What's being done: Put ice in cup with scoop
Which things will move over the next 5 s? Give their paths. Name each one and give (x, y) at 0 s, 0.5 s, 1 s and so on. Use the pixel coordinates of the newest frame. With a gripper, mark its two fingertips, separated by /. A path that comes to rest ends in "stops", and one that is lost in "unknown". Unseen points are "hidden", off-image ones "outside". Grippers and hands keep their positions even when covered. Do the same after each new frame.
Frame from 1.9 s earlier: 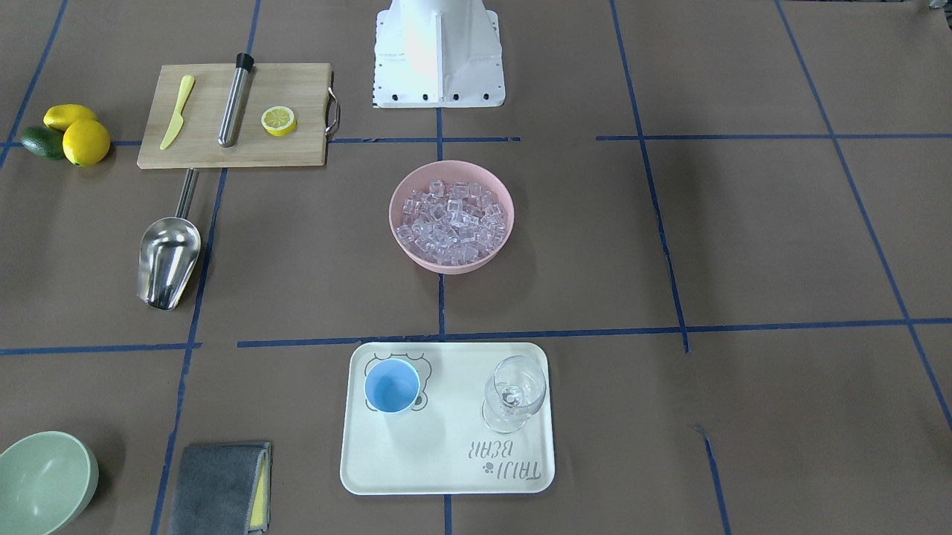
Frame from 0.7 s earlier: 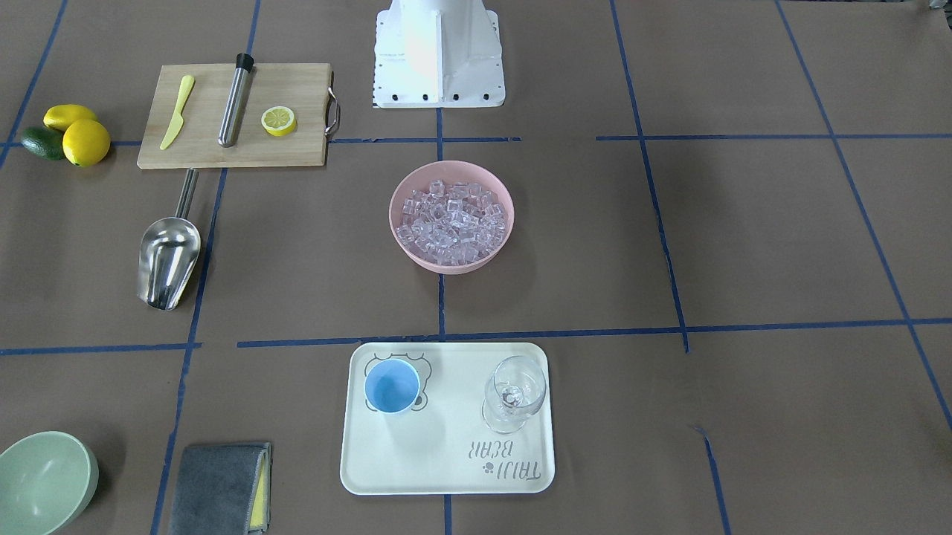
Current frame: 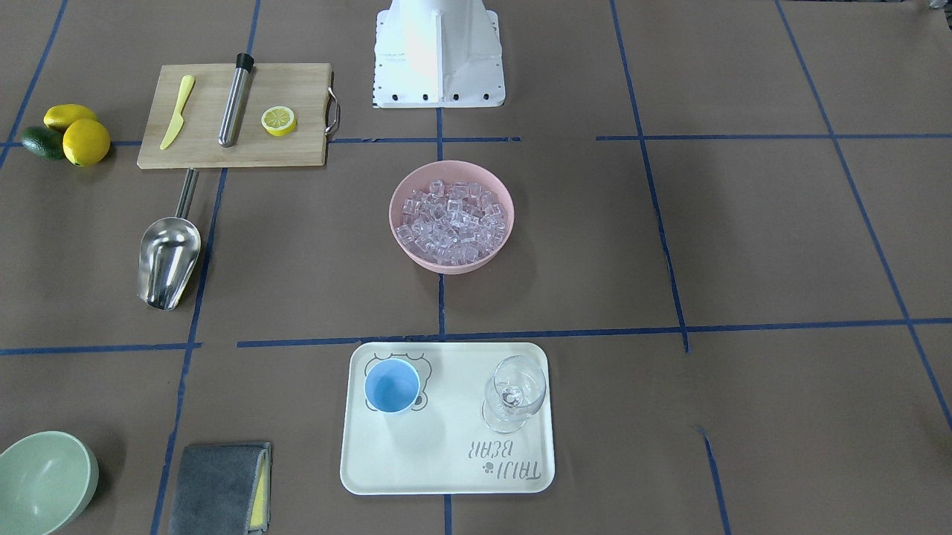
metal scoop: (171, 251) (171, 251) (171, 251) (171, 251) (171, 251) (171, 251) (171, 251) (171, 251) (177, 249) (184, 246) (211, 239)
robot's left gripper: outside (820, 290)/(772, 244) (631, 278)/(611, 232) (564, 269)/(554, 226) (549, 272)/(540, 231) (549, 273)/(540, 231) (549, 273)/(540, 231) (548, 272)/(540, 231) (548, 272)/(540, 231) (548, 272)/(540, 231) (539, 265)/(530, 223)
robot's right gripper: outside outside outside (35, 230)/outside (131, 195)/(72, 209) (213, 182)/(160, 187) (206, 184)/(159, 188) (211, 187)/(173, 191) (207, 188)/(187, 190) (203, 182)/(191, 184) (204, 181)/(191, 183)

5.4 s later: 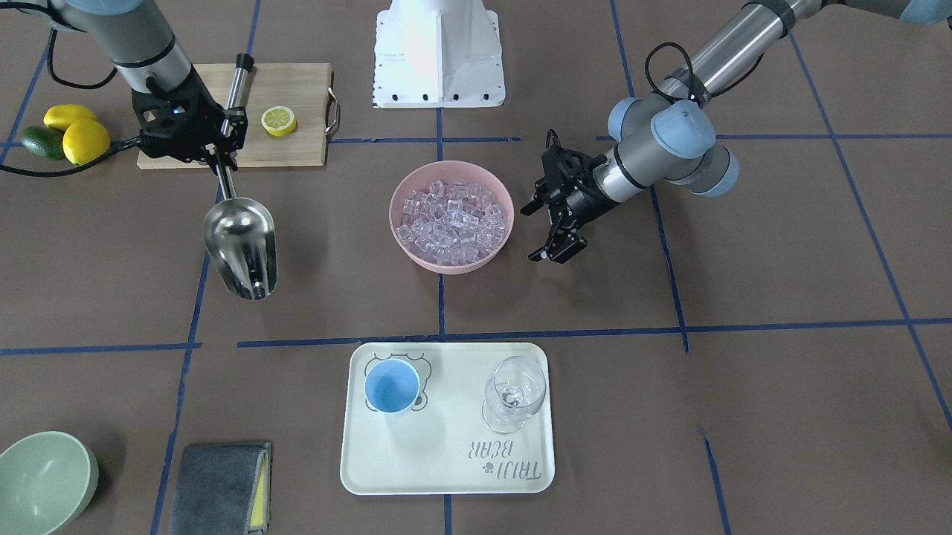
metal scoop: (238, 233) (298, 199) (359, 164) (374, 156) (379, 154) (384, 152) (400, 162) (419, 176) (432, 187) (434, 192) (436, 197)
robot's left gripper: (530, 260)/(521, 217) (514, 253)/(507, 211) stops
robot's right gripper: (236, 167)/(223, 171) (296, 136)/(283, 141) (328, 99)/(315, 105) (324, 78)/(312, 84) (325, 84)/(315, 91) (332, 83)/(322, 89) (351, 90)/(342, 96) (366, 110)/(357, 116) (374, 135)/(366, 141) (374, 153)/(365, 159) (375, 167)/(366, 175)

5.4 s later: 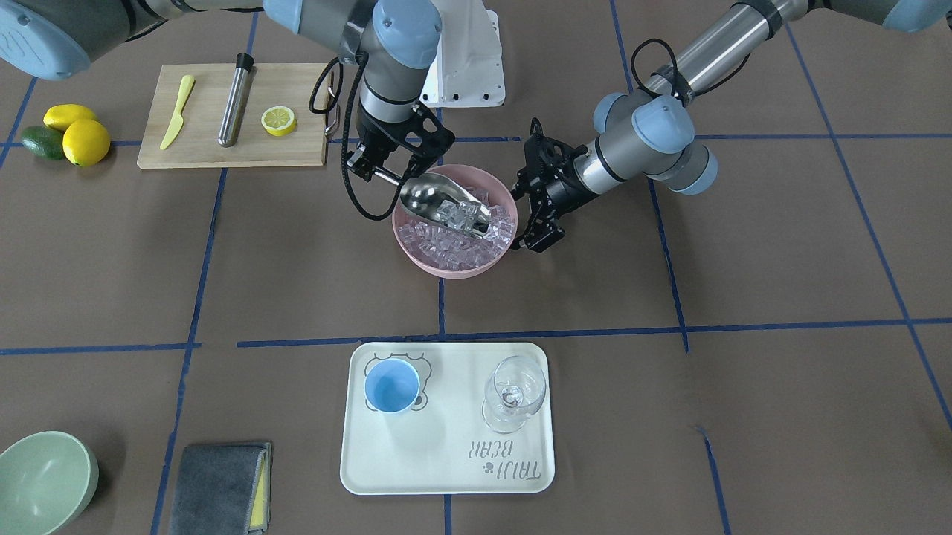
metal scoop: (437, 201) (417, 228) (397, 256) (375, 282) (347, 306) (319, 328) (314, 321) (312, 315) (311, 309) stops
small portion of clear ice cubes: (463, 217) (432, 237) (402, 257) (373, 279) (346, 308) (321, 336) (323, 337) (357, 360) (391, 382) (396, 388) (399, 392)
robot's right gripper: (373, 170)/(365, 178) (358, 161)/(348, 169) (339, 163)/(327, 170) (329, 213)/(315, 220) (288, 249)/(274, 256) (248, 255)/(235, 263) (228, 253)/(215, 263) (227, 242)/(215, 252) stops

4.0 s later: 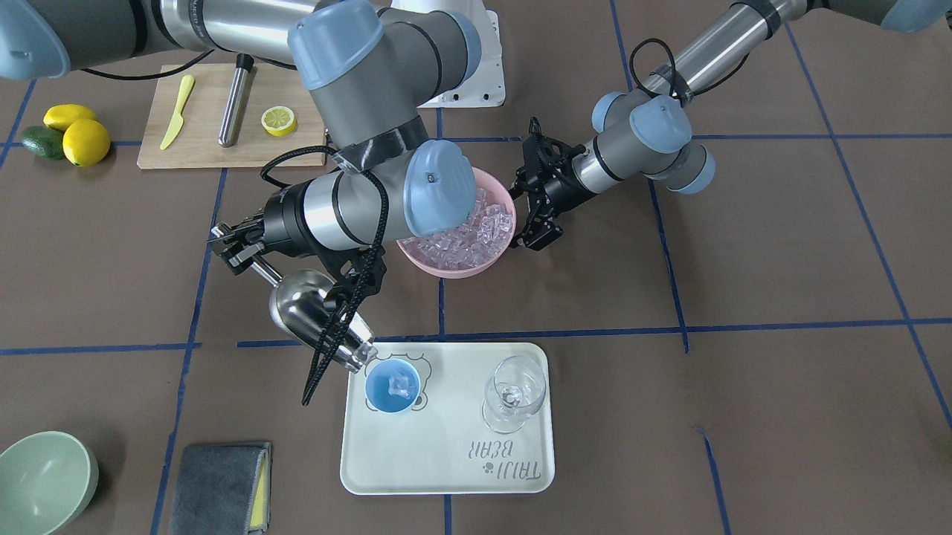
metal scoop: (311, 309) (312, 309) (315, 308) (310, 301) (268, 288) (226, 273) (185, 254) (144, 236) (142, 231) (146, 228) (153, 232)
robot's right gripper: (227, 237)/(215, 246) (228, 236)/(216, 246) (229, 235)/(217, 245) (233, 230)/(221, 240) (210, 216)/(195, 225) (173, 191)/(155, 197) (165, 165)/(147, 166) (172, 150)/(156, 150) (167, 157)/(153, 156) (180, 157)/(167, 156) (189, 173)/(177, 172)

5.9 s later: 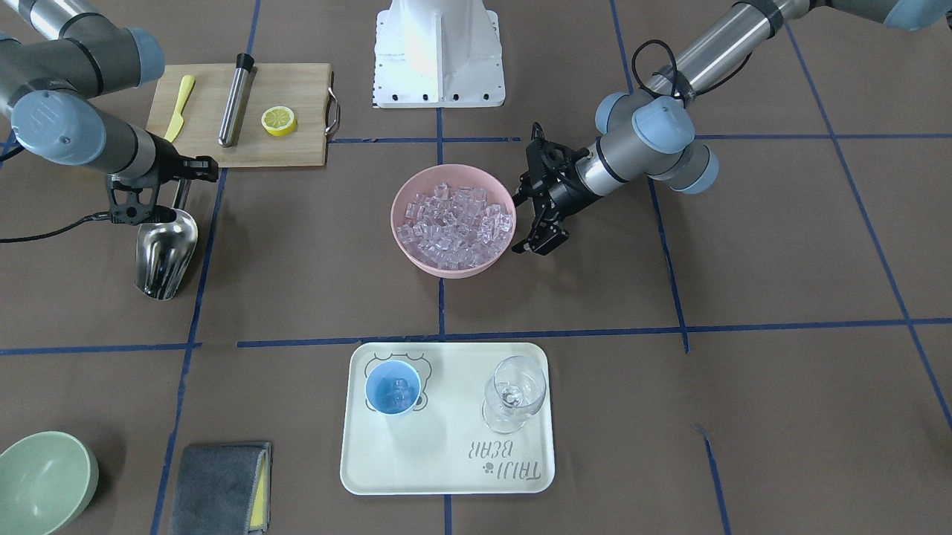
robot's left gripper: (513, 252)/(506, 211) (517, 255)/(509, 214) (559, 273)/(546, 231) (624, 299)/(603, 255) (646, 315)/(617, 270) (674, 336)/(637, 291) (824, 357)/(771, 311) outside/(940, 292) outside outside outside
robot's right gripper: (214, 178)/(184, 178) (191, 220)/(134, 220) (52, 251)/outside outside outside stops

